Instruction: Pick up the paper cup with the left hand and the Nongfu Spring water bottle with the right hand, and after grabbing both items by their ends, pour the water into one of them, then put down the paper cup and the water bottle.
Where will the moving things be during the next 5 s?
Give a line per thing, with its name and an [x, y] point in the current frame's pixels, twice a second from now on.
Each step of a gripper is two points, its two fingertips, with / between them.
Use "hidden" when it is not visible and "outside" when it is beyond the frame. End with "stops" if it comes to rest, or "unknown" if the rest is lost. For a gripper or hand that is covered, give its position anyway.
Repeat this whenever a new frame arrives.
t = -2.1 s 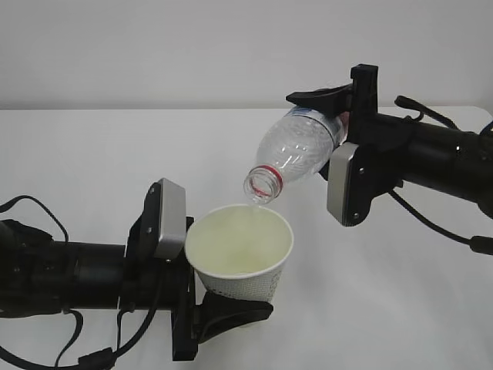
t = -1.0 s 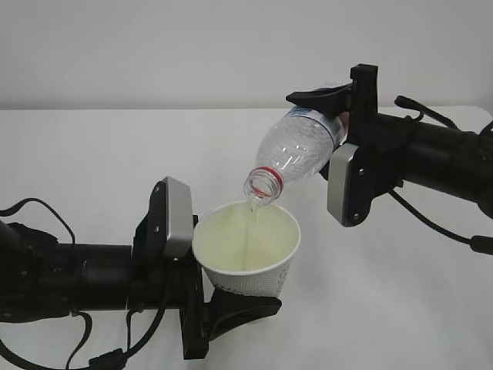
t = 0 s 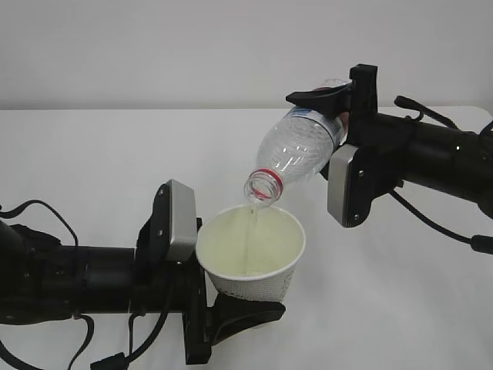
robot's right gripper: [290, 138]/[291, 99] [291, 136]/[292, 97] [291, 129]/[293, 90] stops

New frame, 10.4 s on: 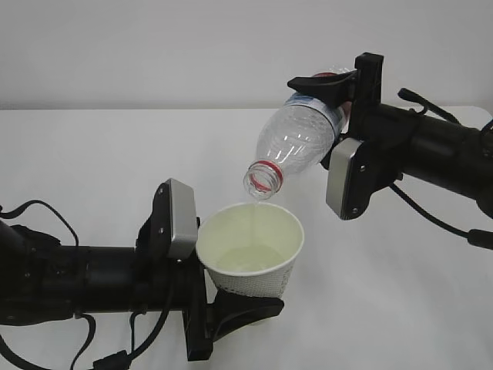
robot's left gripper: [266, 260]/[278, 302] [266, 260]/[278, 302] [266, 260]/[278, 302] [265, 258]/[278, 300] [265, 258]/[277, 300] [265, 258]/[277, 300] [267, 263]/[278, 306] [268, 268]/[278, 312] stops
robot's right gripper: [290, 124]/[293, 85] [290, 123]/[293, 84] [289, 121]/[293, 81] [290, 120]/[293, 81] [290, 120]/[293, 80] [290, 120]/[293, 81] [290, 118]/[293, 80] [289, 115]/[293, 75] stops

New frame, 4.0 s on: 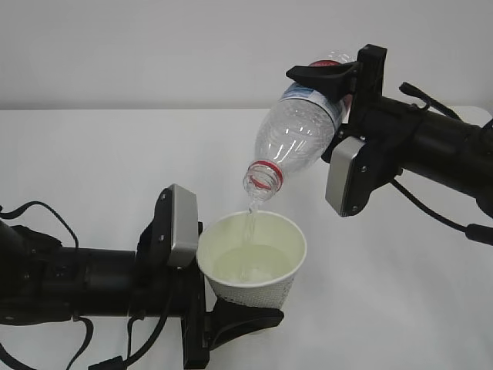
clear water bottle with red label: [301, 120] [301, 120] [301, 120] [301, 120] [301, 119] [302, 119] [304, 117] [307, 115] [310, 107] [316, 98] [324, 89]
robot's right gripper: [289, 114]/[292, 75] [289, 114]/[292, 75] [289, 113]/[293, 74] [289, 113]/[293, 74] [289, 113]/[293, 74] [289, 113]/[293, 73] [288, 115]/[294, 74] [286, 115]/[295, 73] [287, 113]/[300, 70] [289, 109]/[305, 66] [292, 103]/[311, 62]

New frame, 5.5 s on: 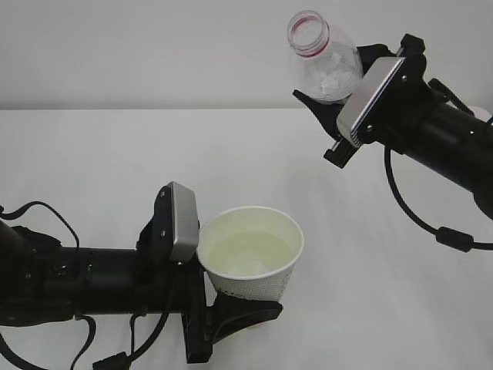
white paper cup: [250, 261] [250, 261] [250, 261] [250, 261] [250, 261] [250, 261] [250, 261] [250, 260] [250, 259] [248, 253] [247, 249]
clear water bottle with red label: [334, 75] [340, 70] [347, 66] [356, 63] [371, 55] [392, 50] [399, 59] [403, 74] [400, 103] [405, 117] [404, 131]
robot's left gripper: [264, 263]/[276, 306] [264, 263]/[276, 306] [264, 263]/[276, 305] [264, 263]/[276, 305] [264, 263]/[276, 305] [264, 263]/[276, 305] [264, 263]/[276, 305] [264, 263]/[276, 305] [264, 262]/[276, 305] [262, 256]/[275, 296] [261, 252]/[275, 292]
robot's right gripper: [300, 93]/[324, 54] [304, 88]/[332, 54] [308, 82]/[338, 53] [316, 83]/[346, 58] [330, 74]/[364, 53] [354, 67]/[390, 53] [372, 71]/[409, 62] [366, 89]/[402, 80] [366, 119]/[400, 112] [371, 133]/[404, 129] [369, 146]/[402, 143]

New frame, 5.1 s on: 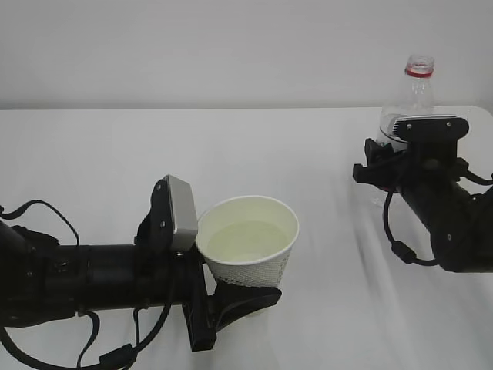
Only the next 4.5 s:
white paper cup: [247, 249] [247, 248] [247, 247] [247, 246] [246, 246] [246, 246] [246, 246] [246, 246] [243, 237] [233, 214]
clear water bottle with red label: [404, 133] [399, 136] [393, 138] [388, 140] stops
robot's left gripper: [261, 252]/[275, 291] [260, 251]/[275, 290] [260, 250]/[274, 288] [260, 250]/[274, 288] [260, 250]/[274, 288] [260, 250]/[274, 288] [260, 250]/[274, 288] [260, 249]/[274, 287] [257, 243]/[273, 279] [244, 221]/[265, 249]
robot's right gripper: [369, 148]/[402, 145] [367, 149]/[400, 145] [358, 146]/[398, 141] [357, 146]/[397, 141] [358, 169]/[398, 164] [367, 173]/[409, 167] [383, 176]/[428, 170] [401, 176]/[448, 168] [404, 179]/[451, 171] [403, 179]/[450, 171]

